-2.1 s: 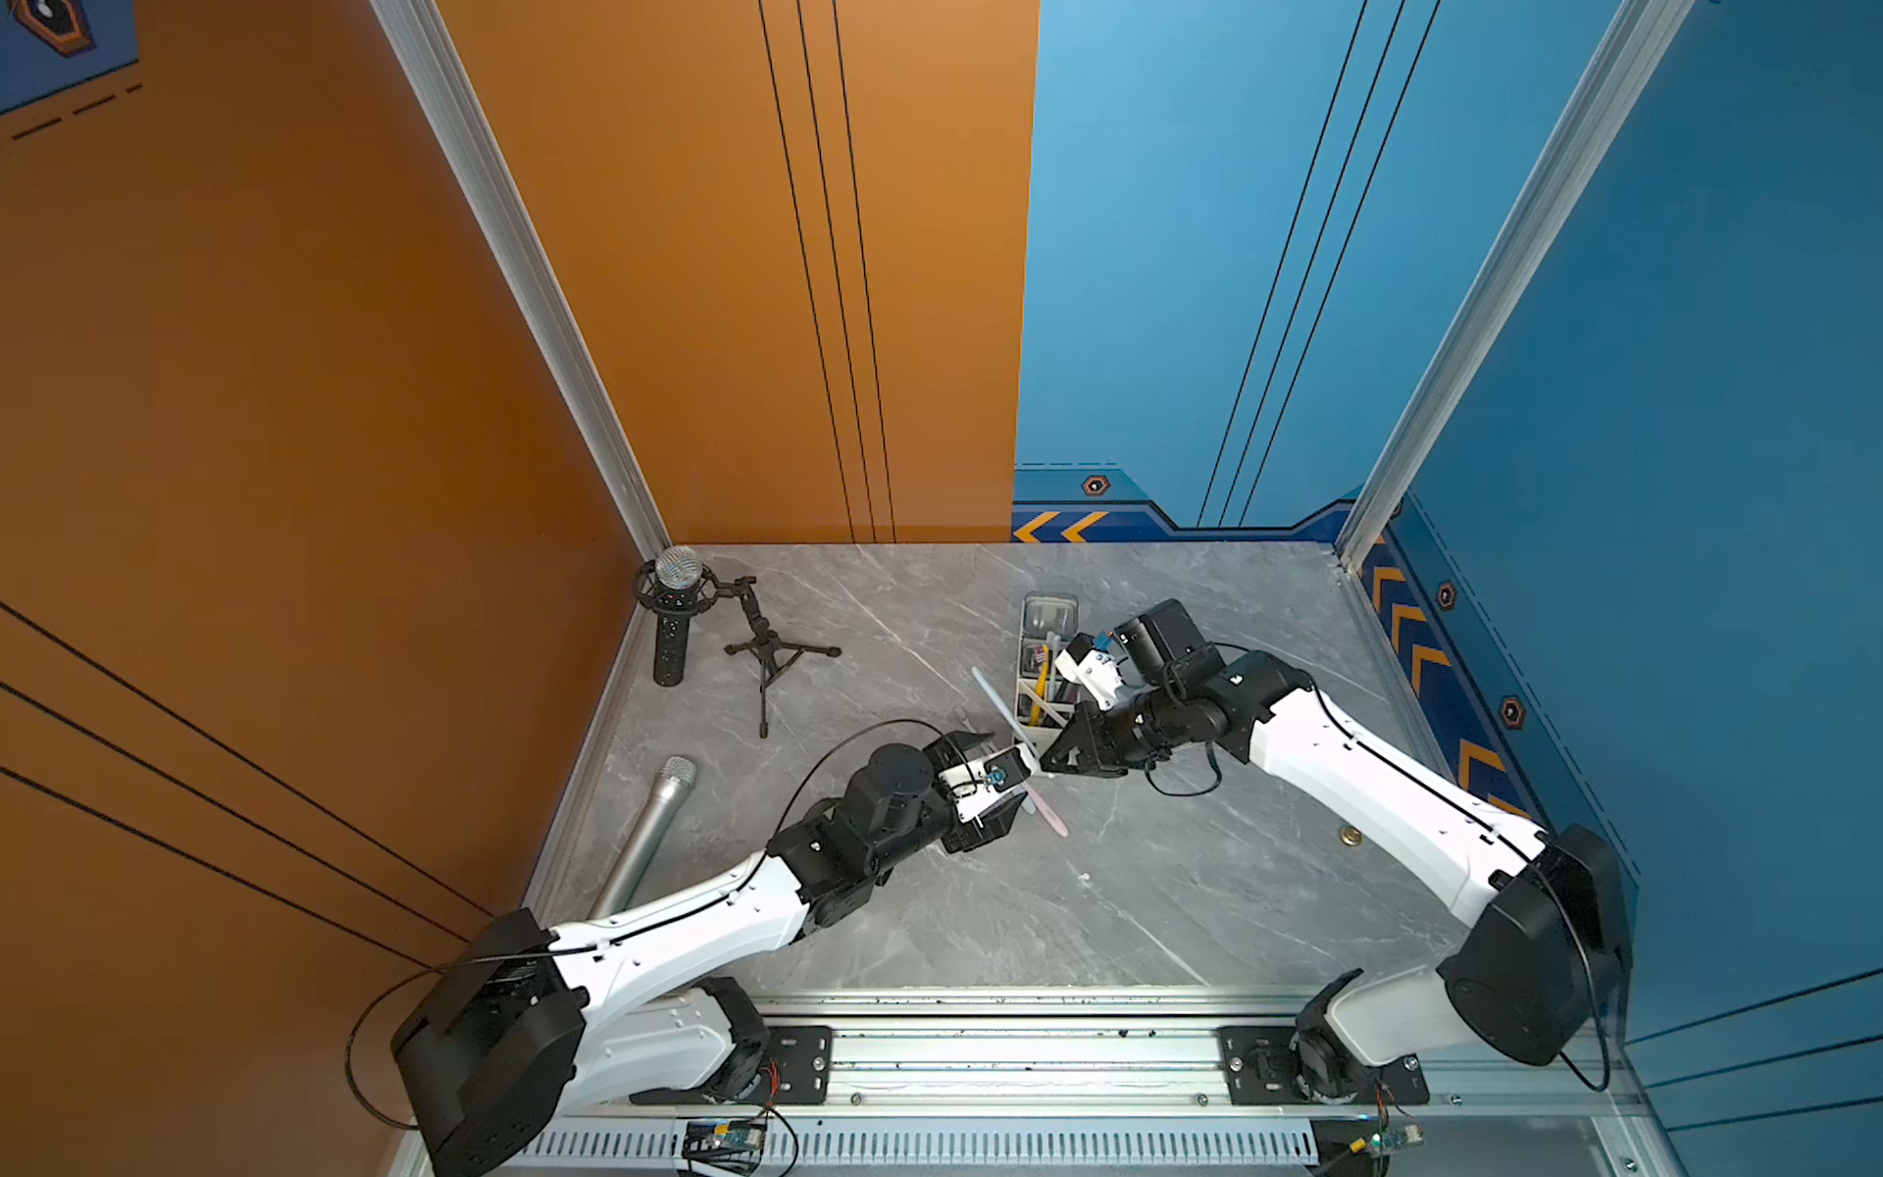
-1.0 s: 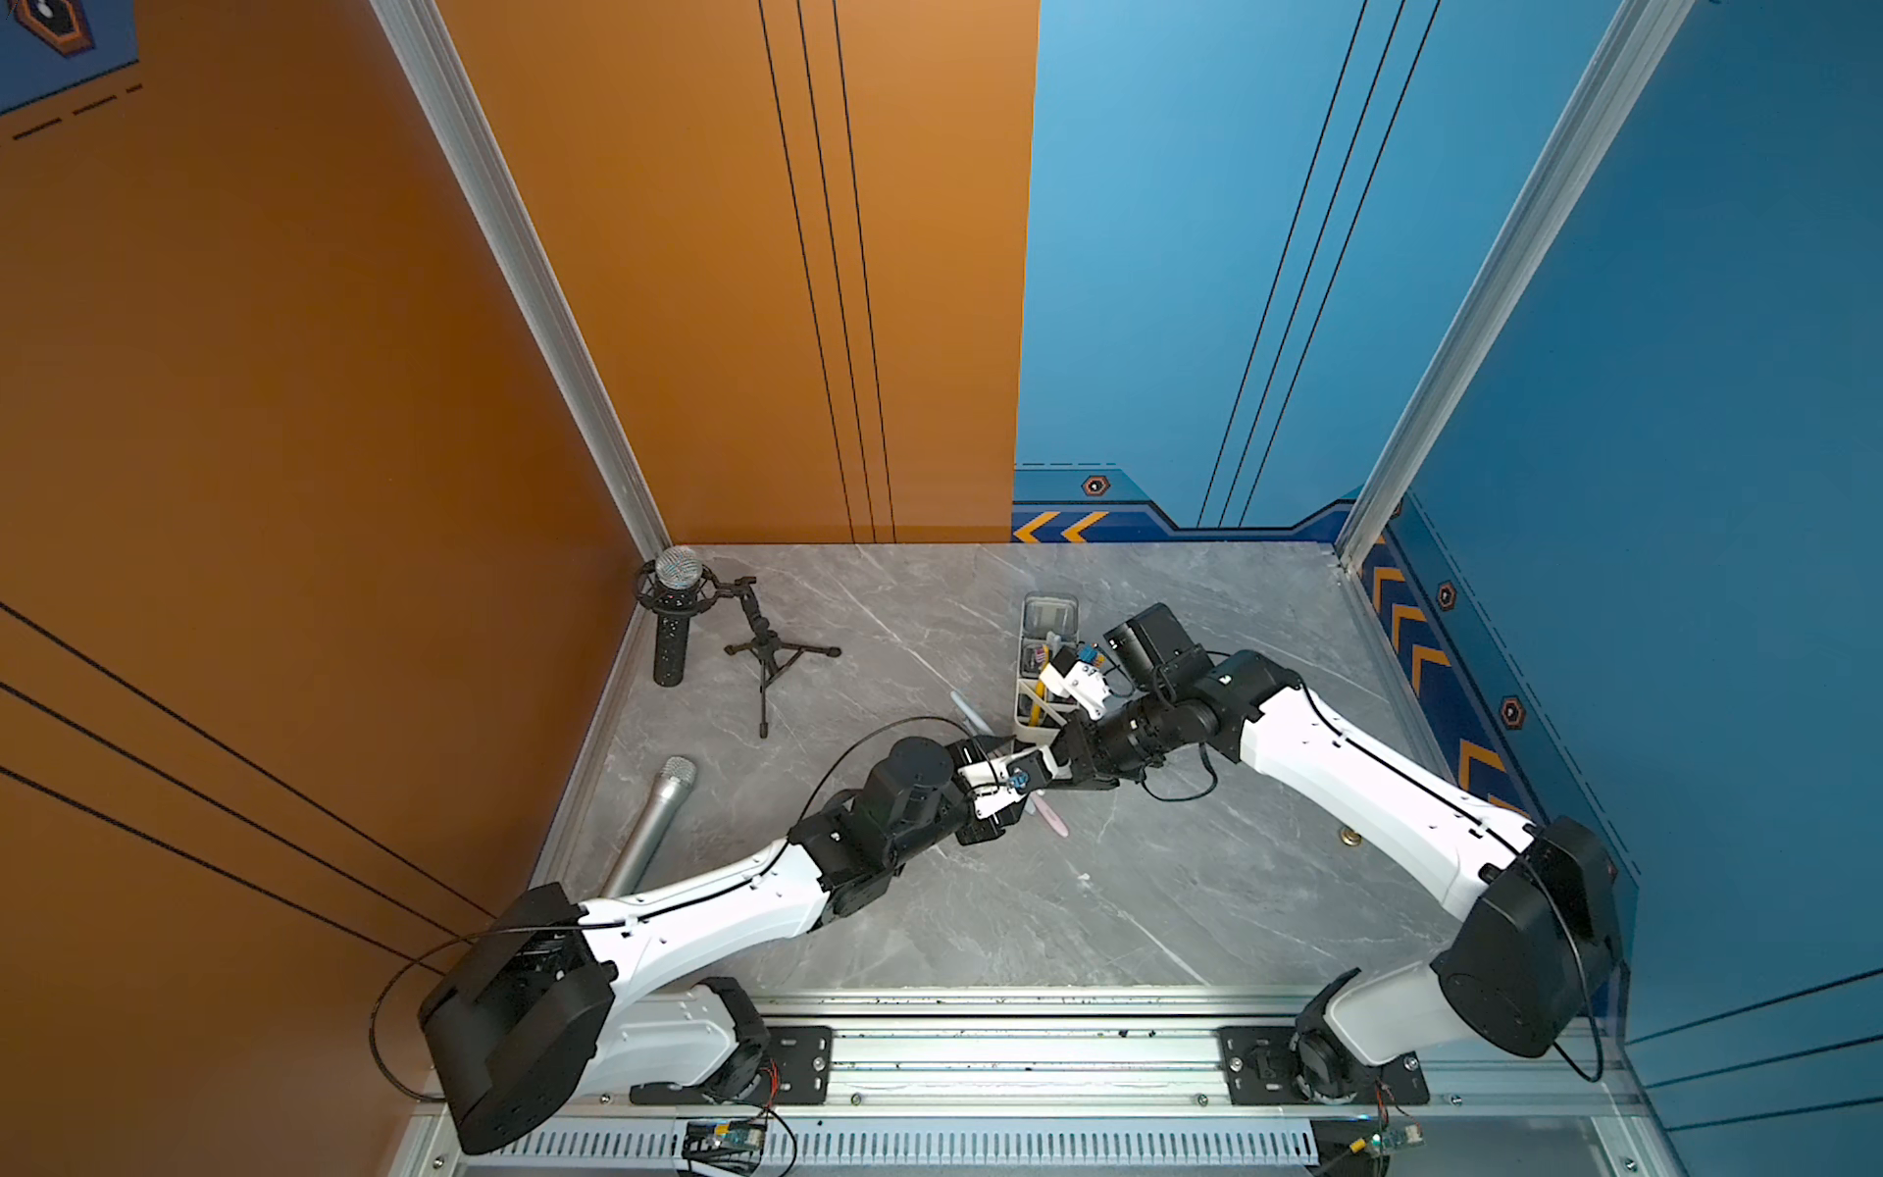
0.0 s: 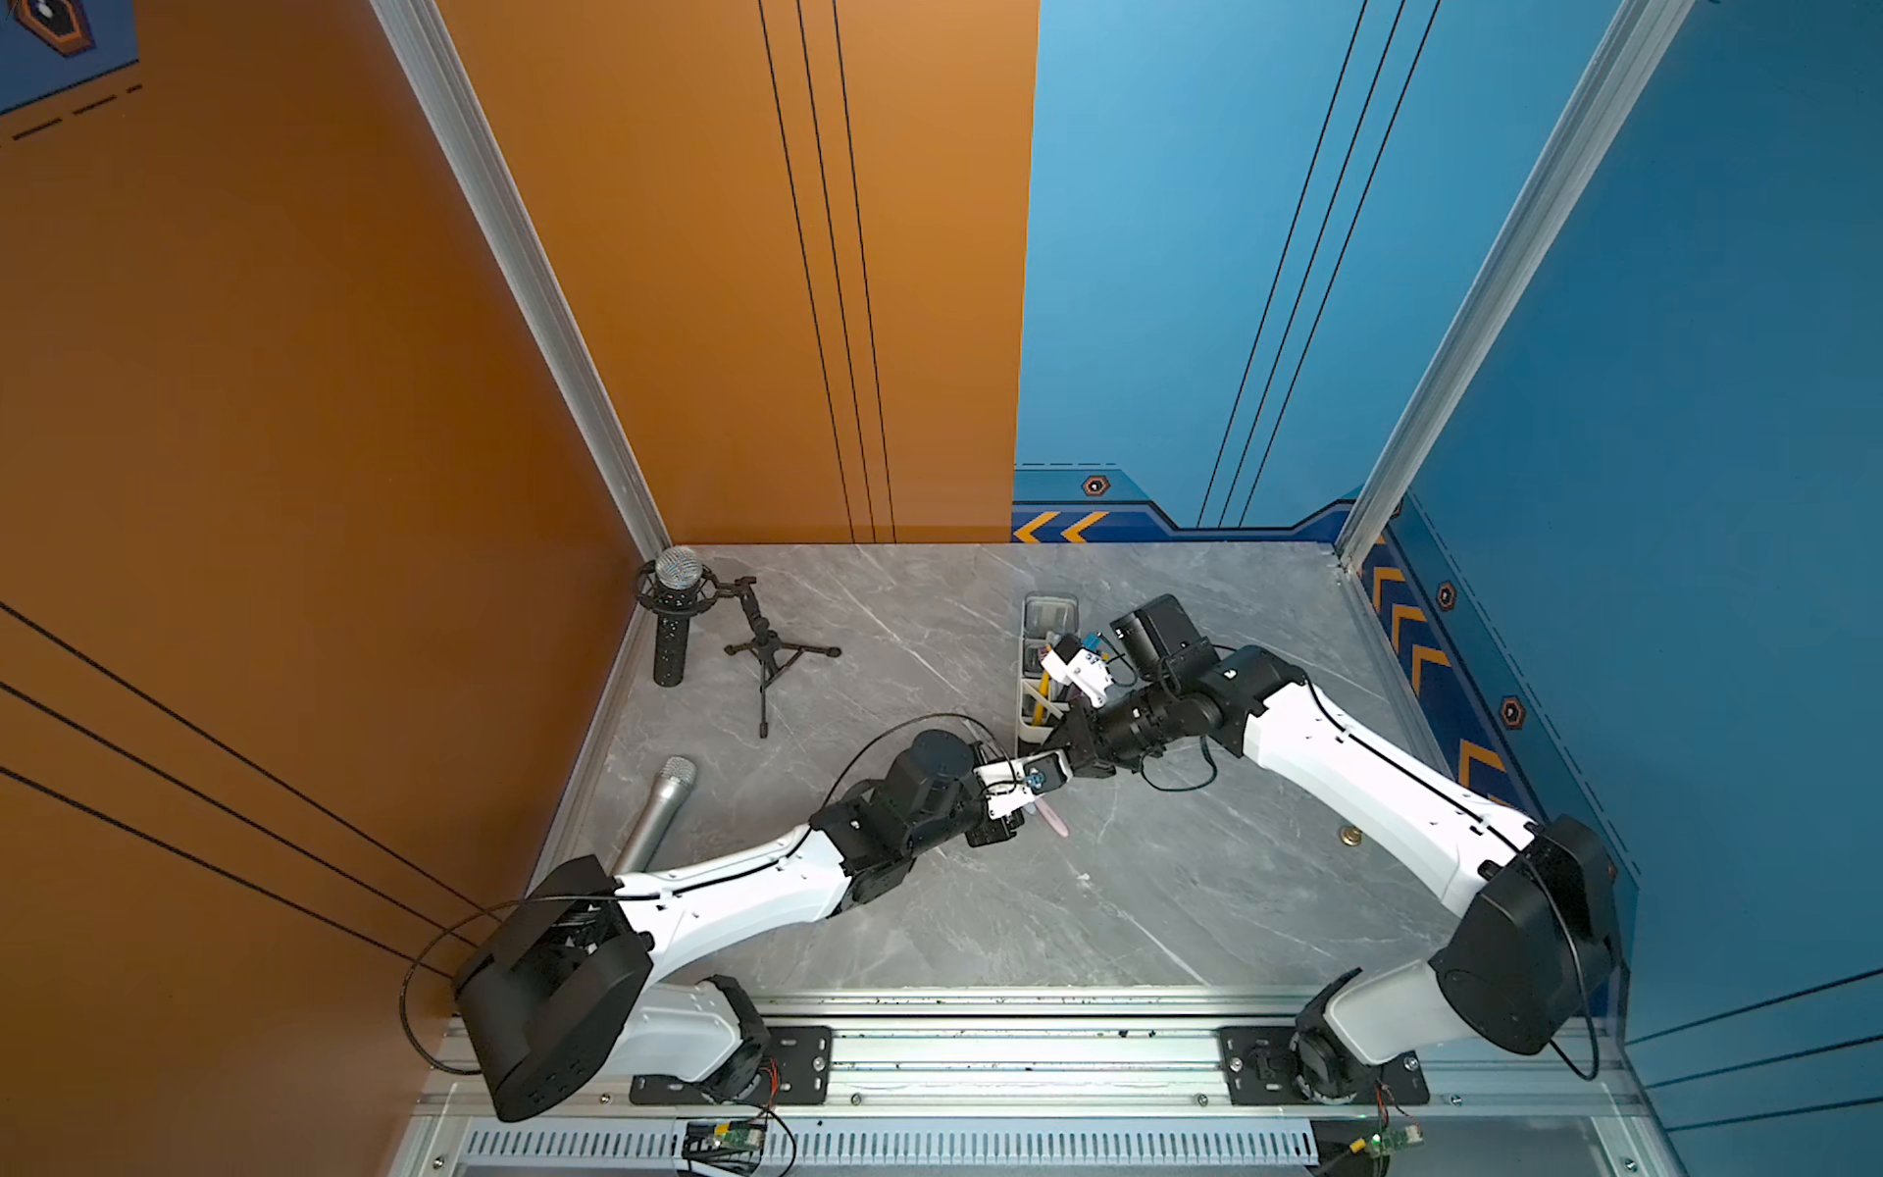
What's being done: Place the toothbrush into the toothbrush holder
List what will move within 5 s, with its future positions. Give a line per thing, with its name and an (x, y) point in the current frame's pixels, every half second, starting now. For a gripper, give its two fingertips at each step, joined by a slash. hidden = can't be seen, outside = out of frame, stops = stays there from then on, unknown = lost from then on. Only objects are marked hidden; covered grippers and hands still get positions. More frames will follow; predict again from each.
robot's left gripper: (1033, 764)/(1035, 770) (1031, 760)/(1033, 764) (1017, 735)/(1020, 740) (1012, 733)/(1014, 738) (1027, 737)/(1029, 742) (1028, 743)/(1030, 747) (1033, 731)/(1036, 735) (1039, 729)/(1041, 733) (1036, 717)/(1044, 728) stops
robot's right gripper: (1030, 769)/(1031, 769) (1029, 765)/(1030, 766) (1071, 737)/(1084, 742) (1060, 758)/(1093, 739) (1064, 749)/(1094, 723) (1054, 751)/(1079, 726) (1053, 771)/(1077, 745) (1037, 773)/(1039, 770) stops

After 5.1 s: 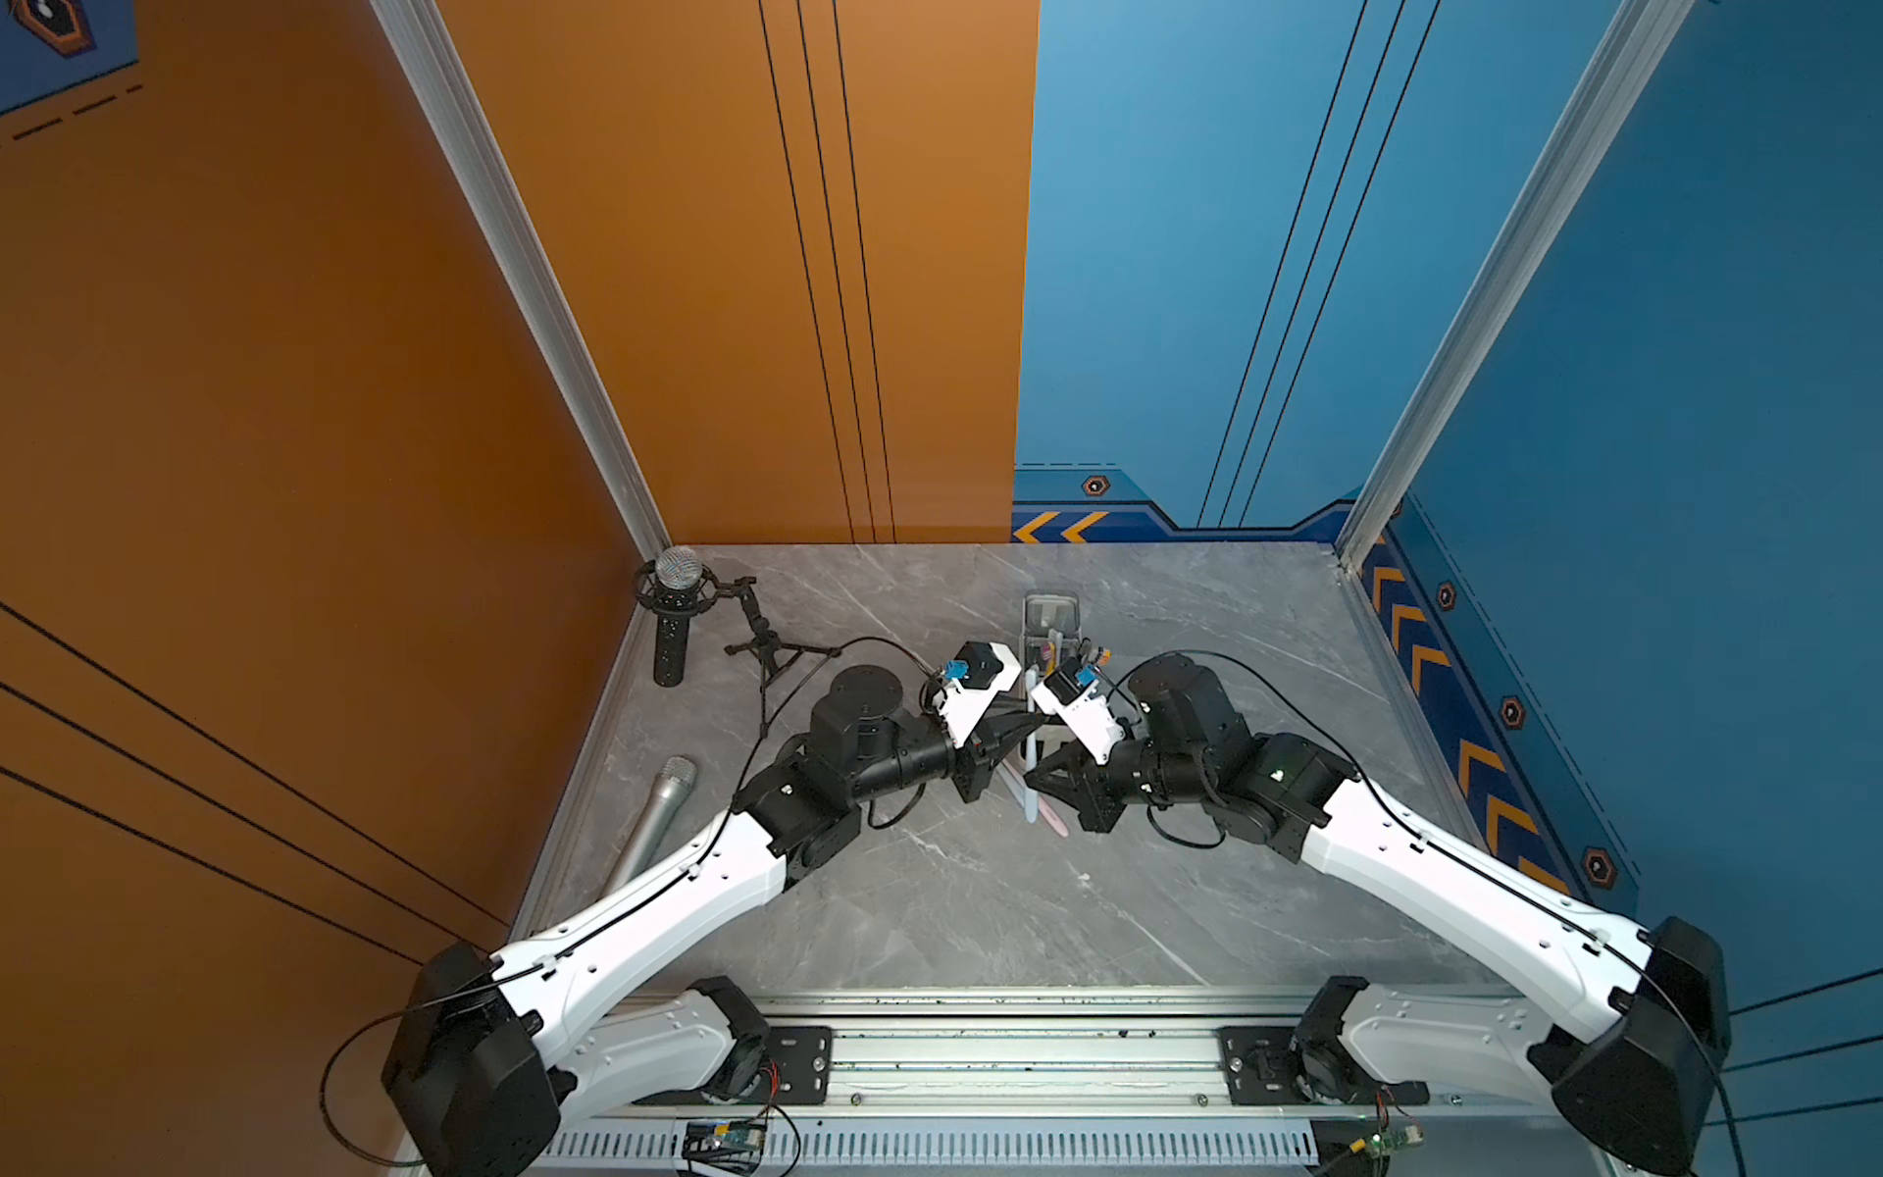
pale blue-white toothbrush: (1030, 730) (1034, 718) (1039, 706) (1057, 694) (1063, 697) stops
robot's left gripper: (1037, 708)/(1044, 719) (1044, 709)/(1048, 716) (1051, 701)/(1053, 703) (1063, 690)/(1065, 692) (1092, 695)/(1093, 698) (1078, 687)/(1080, 690) (1077, 690)/(1079, 693) (1076, 694)/(1078, 696) (1079, 696)/(1081, 698) (1078, 701)/(1080, 703) (1071, 699)/(1085, 718)
robot's right gripper: (1028, 778)/(1030, 776) (1034, 777)/(1036, 775) (1063, 790)/(1090, 766) (1130, 741)/(1162, 731) (1164, 731)/(1198, 727) (1182, 726)/(1217, 725) (1189, 726)/(1224, 727) stops

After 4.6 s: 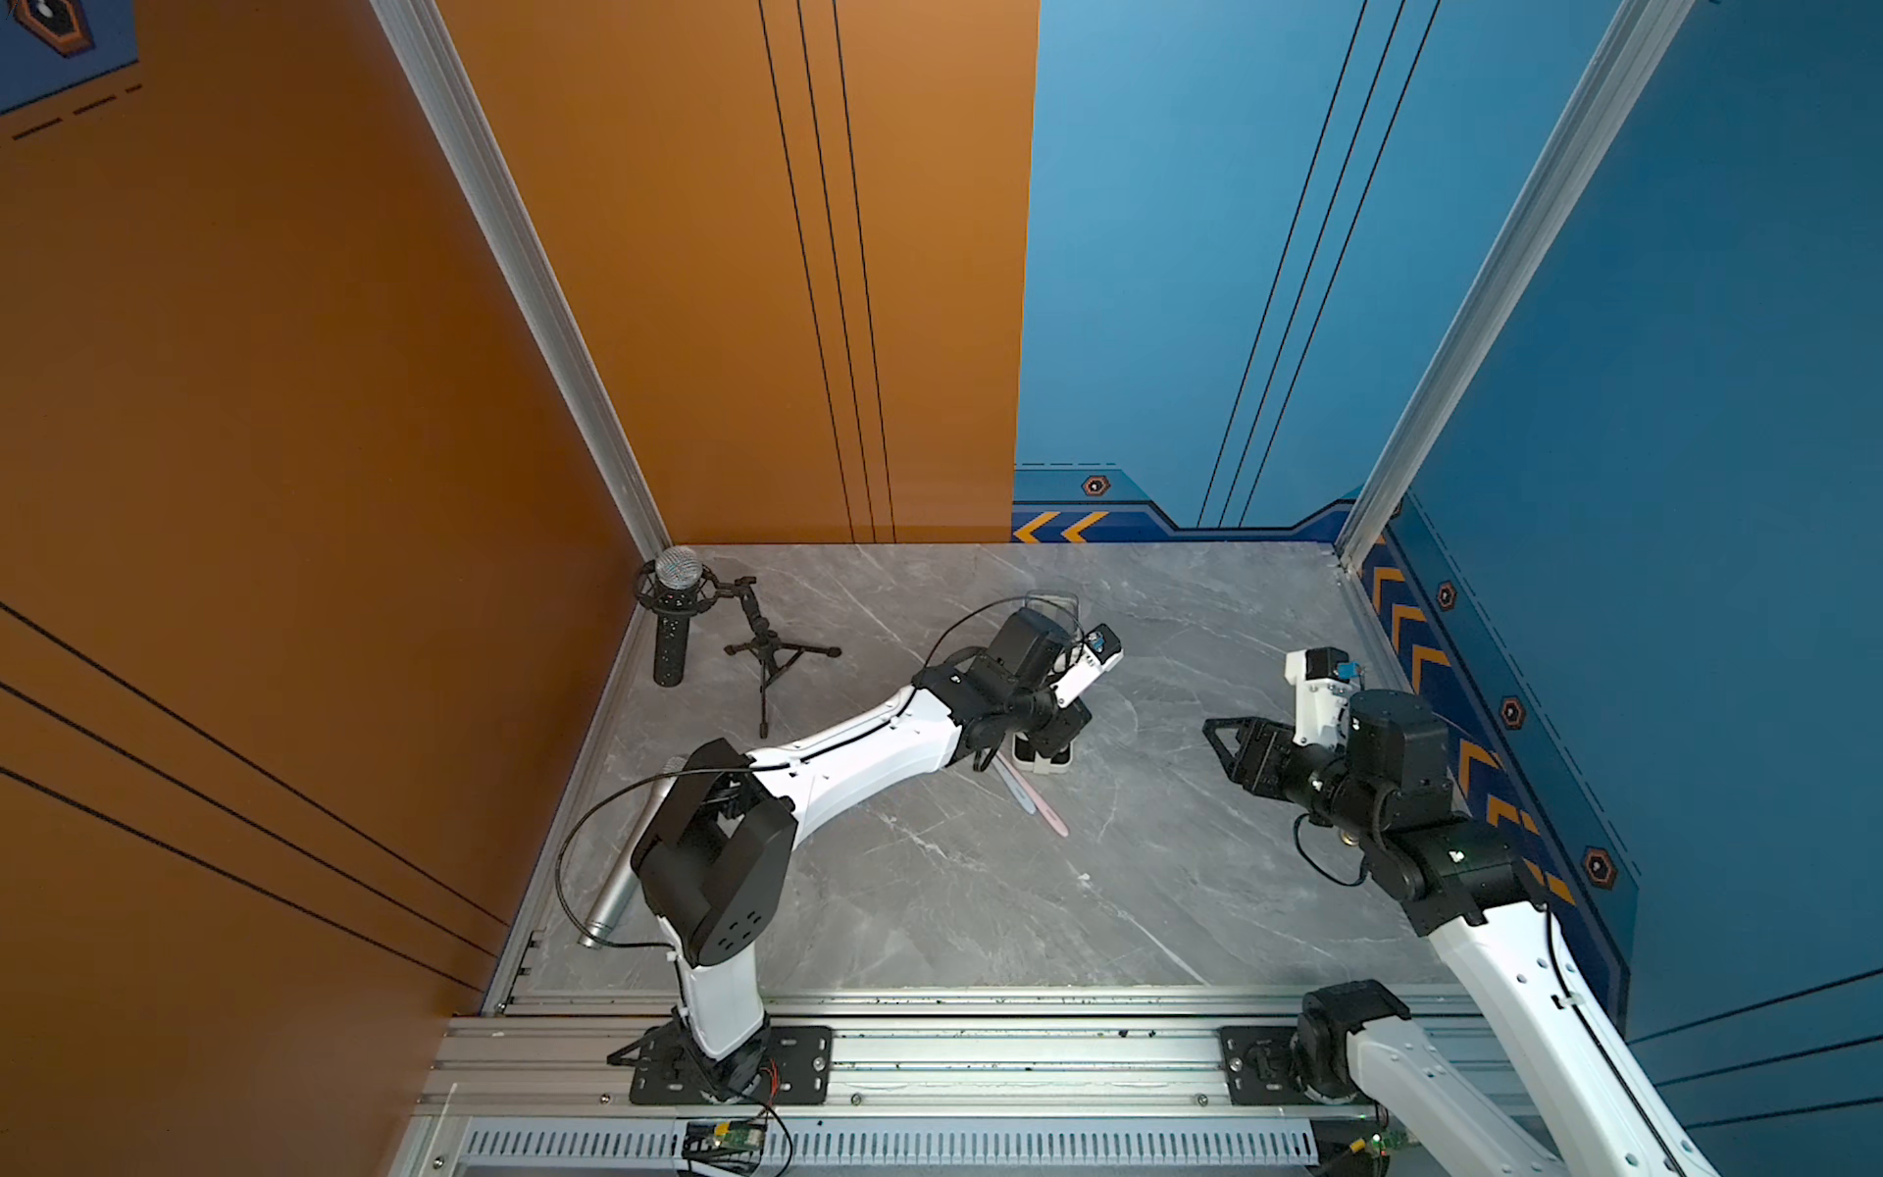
pink toothbrush: (1030, 792) (1030, 792) (1030, 792) (1030, 792) (1030, 792) (1030, 792) (1030, 792) (1027, 789) (1022, 786) (1014, 772) (1008, 756)
robot's left gripper: (1077, 704)/(1078, 706) (1071, 699)/(1088, 722) (1090, 702)/(1109, 730) (1010, 704)/(1043, 735) (919, 726)/(960, 749) (894, 733)/(937, 752) (888, 734)/(931, 752) (884, 731)/(927, 748) (880, 729)/(923, 746) (901, 747)/(943, 758) (938, 733)/(972, 731)
robot's right gripper: (1206, 726)/(1237, 733) (1203, 727)/(1235, 734) (1186, 735)/(1218, 743) (1100, 801)/(1133, 794) (1064, 833)/(1092, 820) (1042, 823)/(1067, 809) (1047, 824)/(1066, 814) (1049, 824)/(1057, 819) (1049, 837)/(1057, 832) (1041, 828)/(1049, 822) (1040, 814)/(1048, 808)

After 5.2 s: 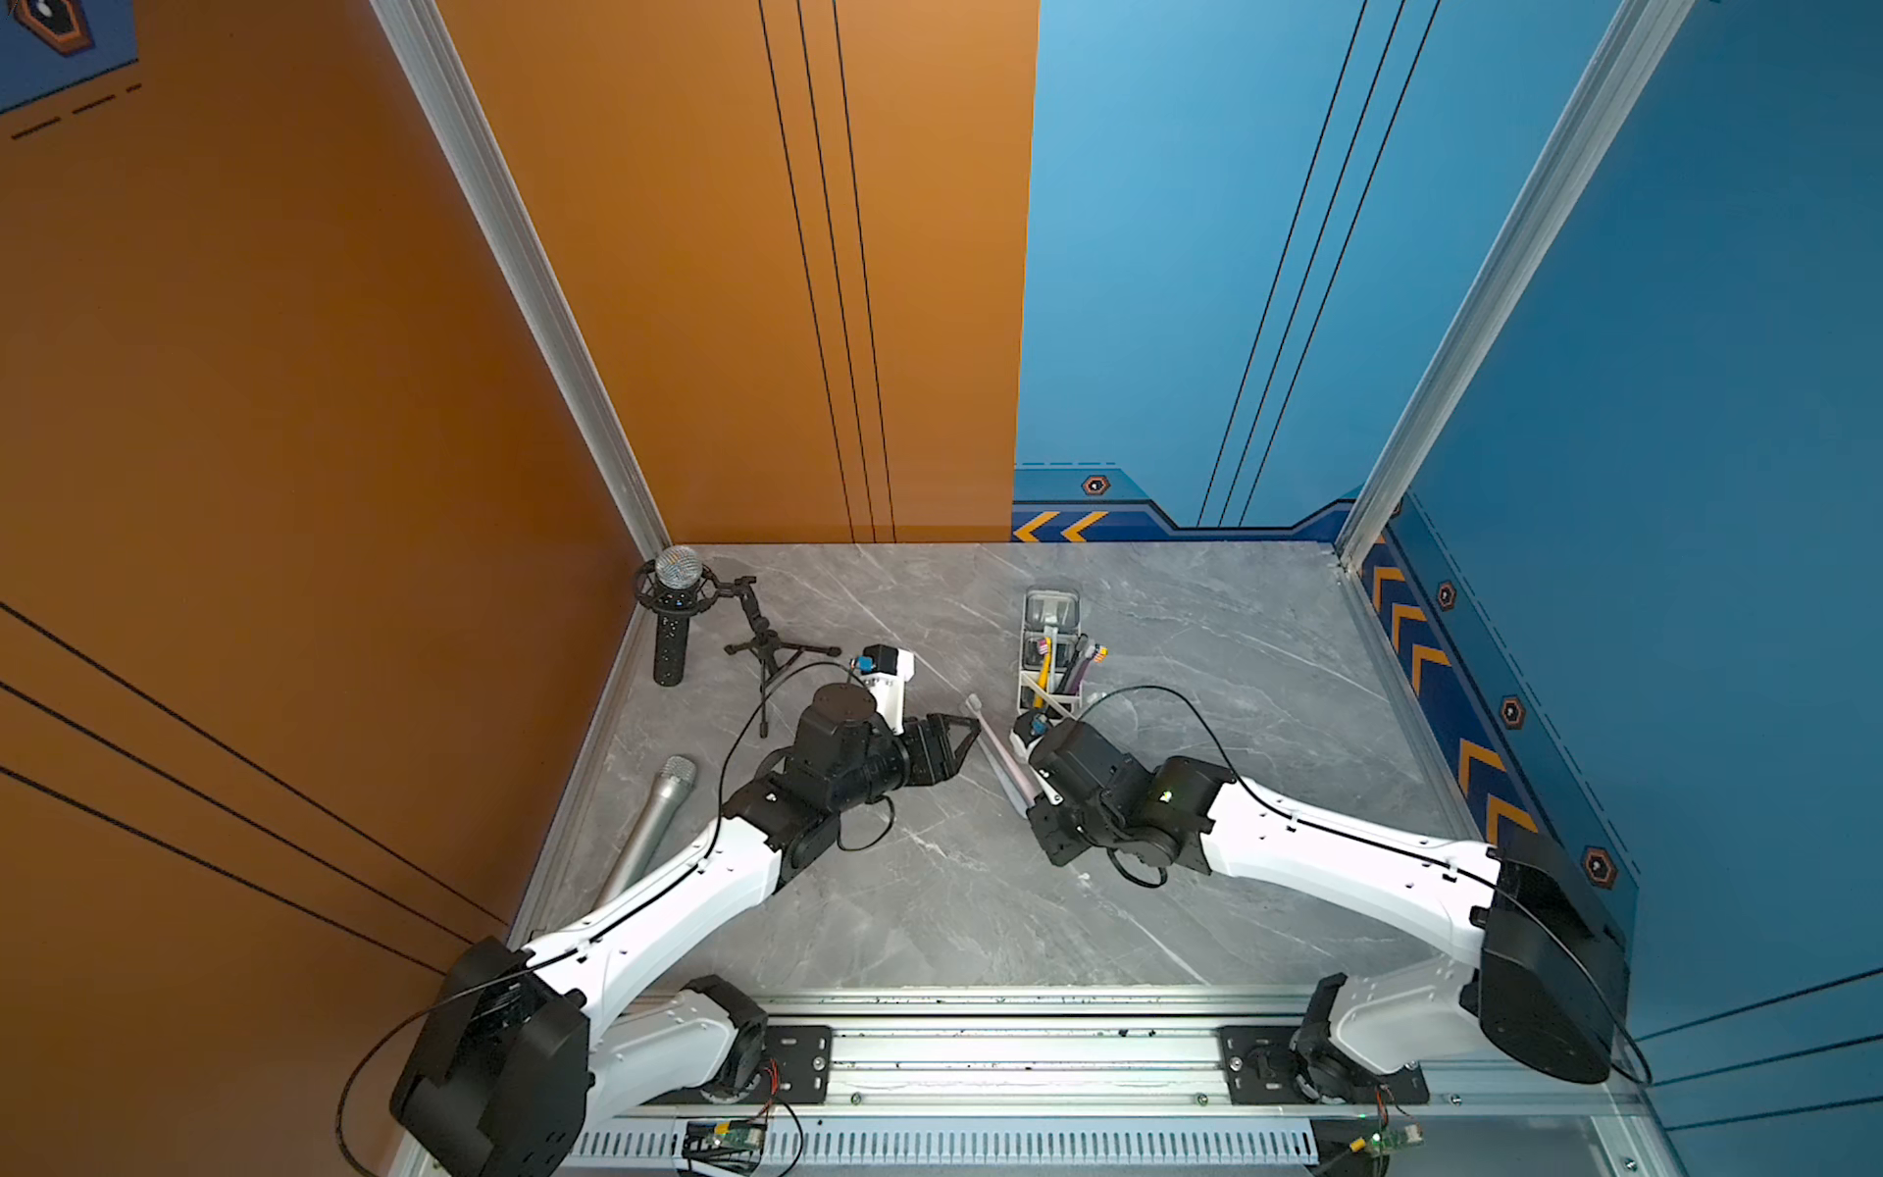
pink toothbrush: (1006, 750) (1003, 744) (1003, 744) (1001, 742) (998, 743) (1031, 699) (1049, 675) (1050, 677) (1051, 690) stops
robot's left gripper: (944, 729)/(977, 726) (953, 729)/(984, 725) (969, 709)/(990, 706) (977, 699)/(987, 698) (978, 697)/(983, 696) (1031, 620)/(1036, 622) (1054, 630)/(1059, 634) (1052, 627)/(1057, 632) (1057, 661)/(1062, 666) (1061, 669)/(1066, 674) (1053, 673)/(1073, 692)
robot's right gripper: (1038, 814)/(1046, 809) (1035, 813)/(1044, 808) (1035, 814)/(1043, 808) (1023, 799)/(1031, 793) (1026, 794)/(1028, 793) (1149, 738)/(1191, 736) (1173, 751)/(1215, 753) (1164, 758)/(1206, 759) stops

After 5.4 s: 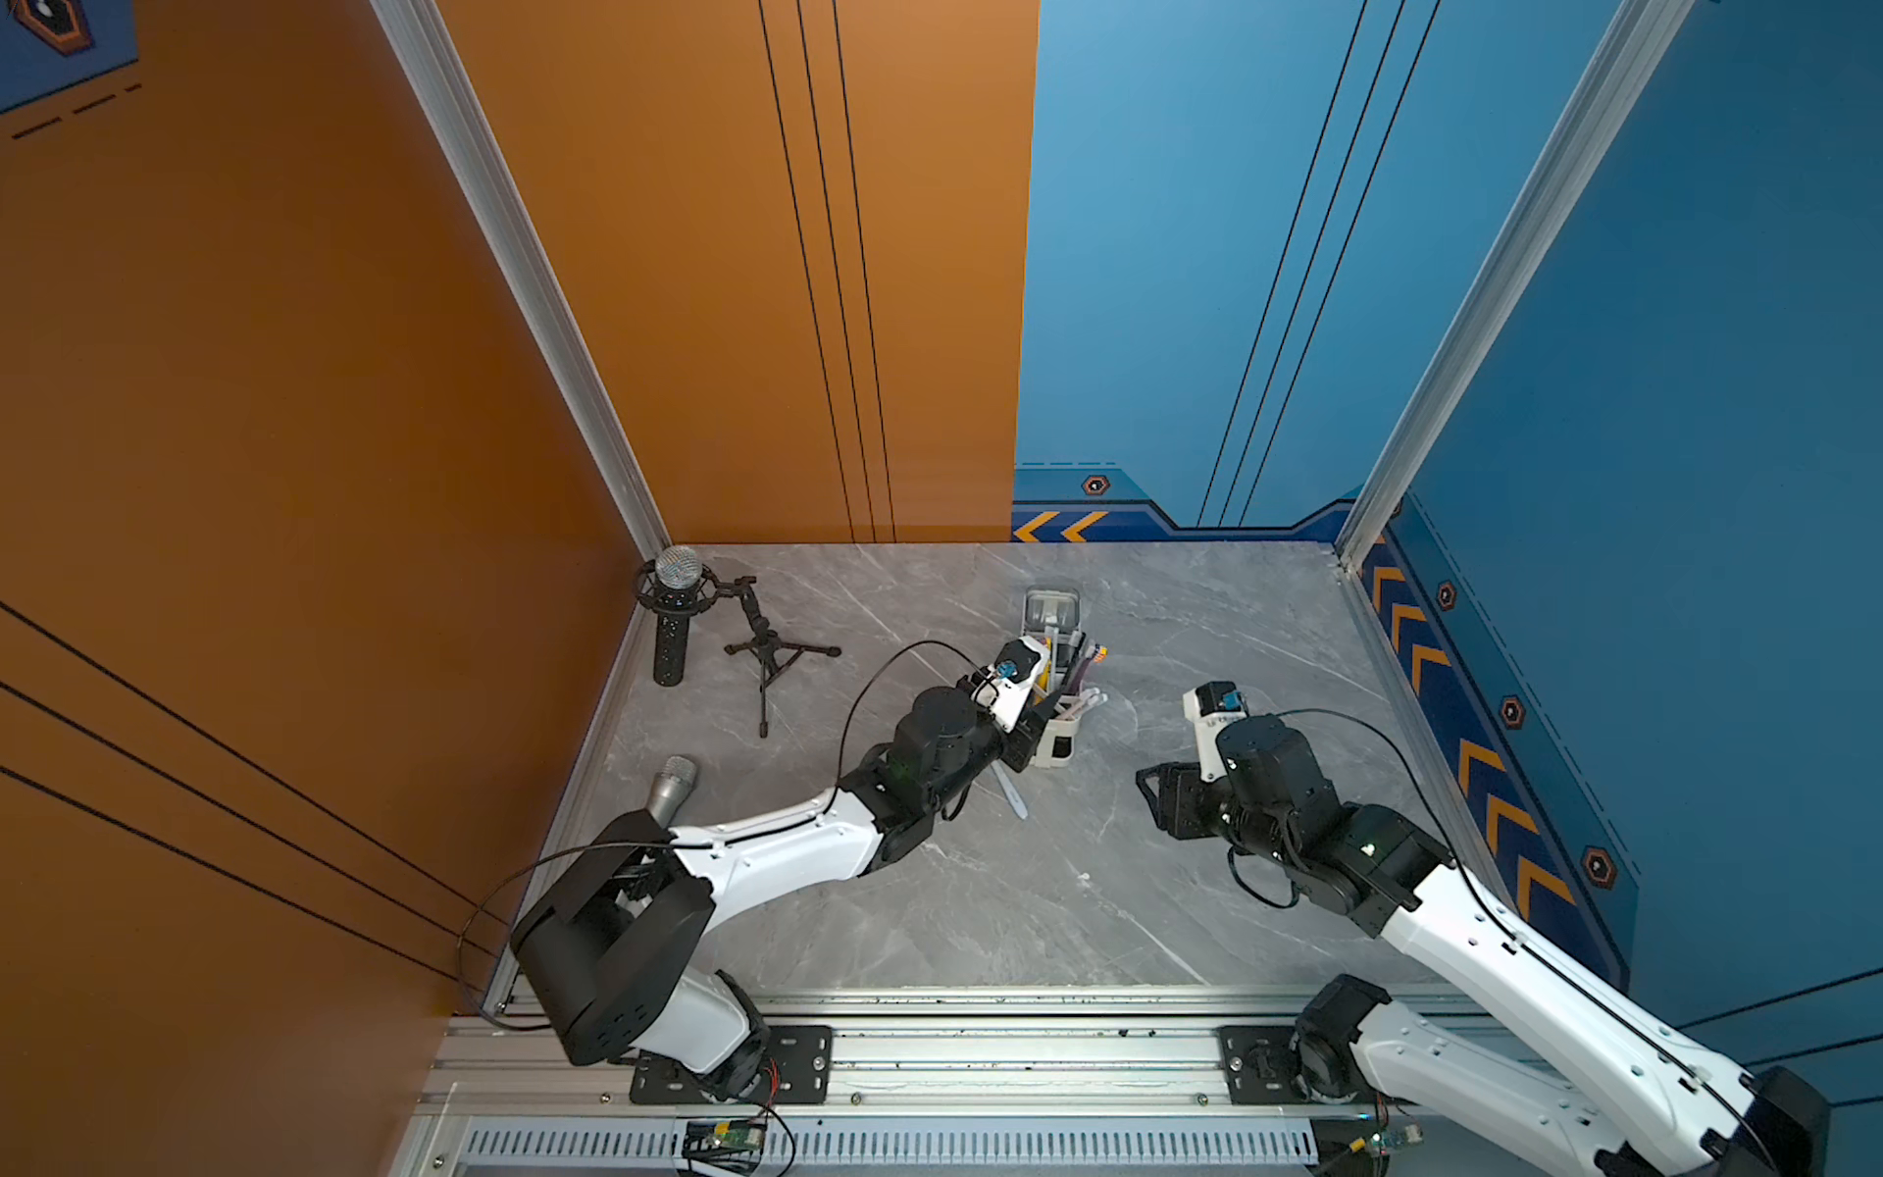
light blue toothbrush: (1000, 774) (1000, 774) (1000, 774) (999, 771) (996, 766) (993, 756) (983, 742) (975, 725) (1013, 712) (1023, 711) (1033, 712)
robot's left gripper: (1030, 666)/(1061, 690) (959, 692)/(998, 713) (913, 749)/(954, 763) (878, 751)/(924, 762) (866, 762)/(912, 771) (847, 771)/(895, 771) (887, 770)/(930, 769) (914, 714)/(951, 721) (971, 680)/(1005, 688) (991, 670)/(1024, 680) (1028, 676)/(1033, 677)
robot's right gripper: (1137, 779)/(1176, 776) (1062, 822)/(1100, 809) (1005, 802)/(1039, 789) (1008, 799)/(1037, 787) (1006, 796)/(1023, 789) (1007, 793)/(1012, 791) (988, 806)/(993, 803) (999, 783)/(1004, 780) (1039, 776)/(1044, 773) stops

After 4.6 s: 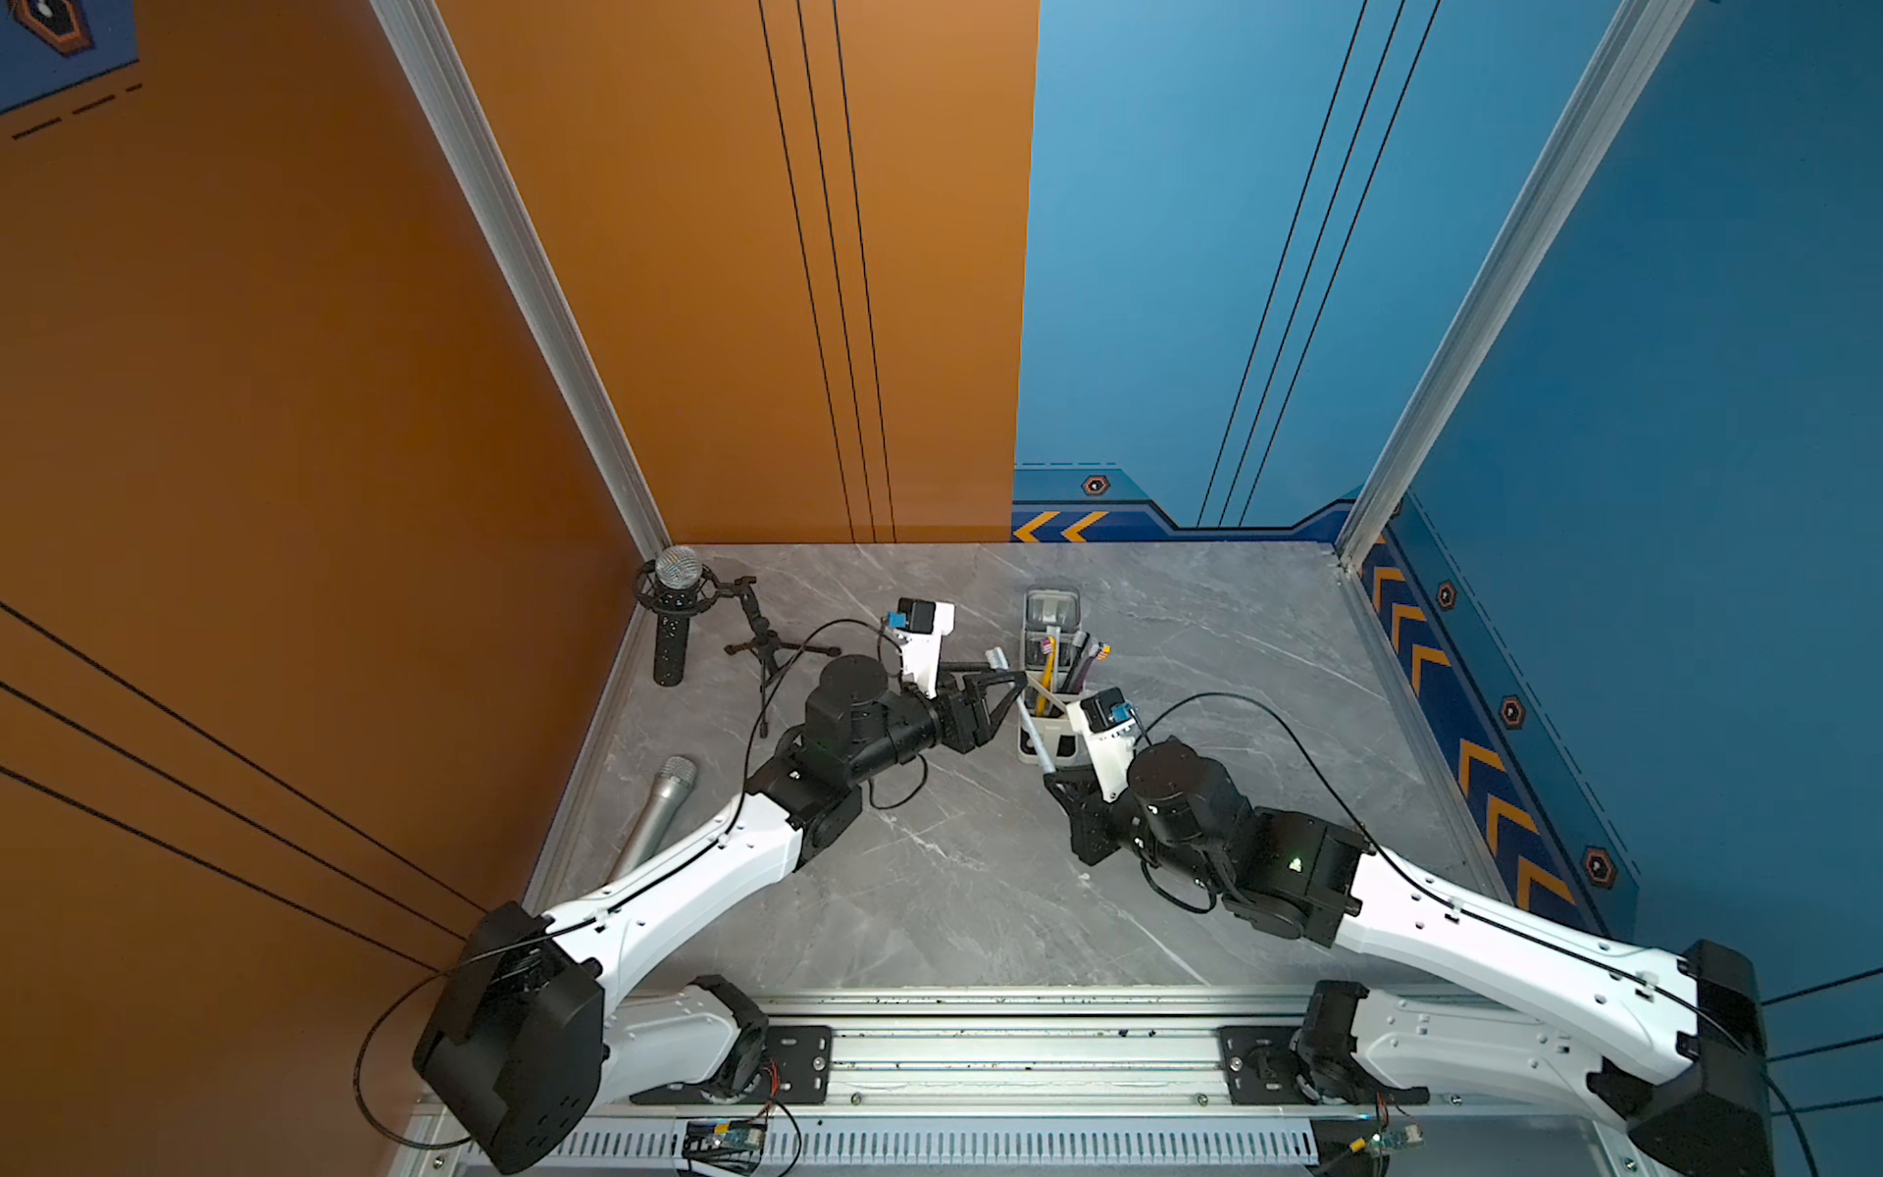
light blue toothbrush: (1024, 712) (1036, 712) (1039, 715) (1033, 683) (1039, 674) (1041, 685) stops
robot's left gripper: (996, 670)/(1026, 679) (1034, 675)/(1038, 676) (1040, 676)/(1043, 677) (1038, 643)/(1041, 645) (1054, 627)/(1058, 630) (1061, 638)/(1064, 641) (1059, 664)/(1062, 667) (1051, 665)/(1058, 671) (1034, 661)/(1061, 683) (953, 687)/(1007, 715) (794, 718)/(866, 723)
robot's right gripper: (1047, 779)/(1052, 777) (1046, 782)/(1052, 780) (1050, 785)/(1062, 779) (1095, 766)/(1129, 755) (1121, 759)/(1157, 752) (1125, 762)/(1161, 755) (1130, 764)/(1166, 758) (1132, 763)/(1167, 757) (1131, 763)/(1169, 756) (1107, 751)/(1179, 740) (1217, 712)/(1299, 725)

